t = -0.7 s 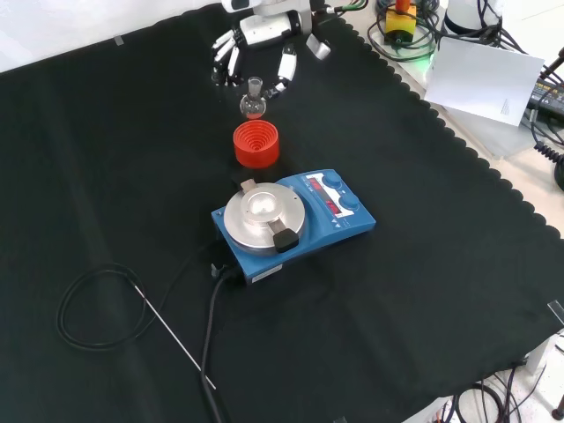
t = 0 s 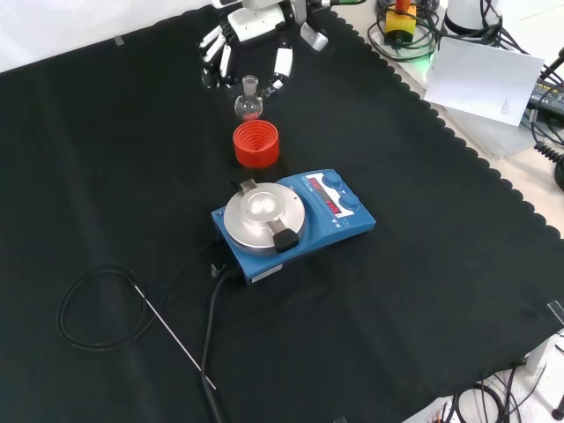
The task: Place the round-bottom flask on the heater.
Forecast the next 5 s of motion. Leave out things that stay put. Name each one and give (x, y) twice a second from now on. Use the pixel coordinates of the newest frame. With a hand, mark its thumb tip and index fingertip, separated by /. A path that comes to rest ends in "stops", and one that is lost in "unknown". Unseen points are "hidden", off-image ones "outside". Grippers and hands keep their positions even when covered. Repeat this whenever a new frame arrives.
clear round-bottom flask: (248, 102) (262, 126) (272, 157) (279, 193) (271, 189) (266, 189) (265, 192) (262, 194) stops
robot hand: (260, 96)/(239, 93) (274, 119)/(252, 118) (284, 150)/(262, 152) (291, 186)/(269, 191) (283, 179)/(261, 185) (278, 178)/(256, 186) (276, 181)/(253, 189) (273, 184)/(250, 191) (273, 187)/(246, 193) (277, 188)/(238, 194) (282, 184)/(228, 192)

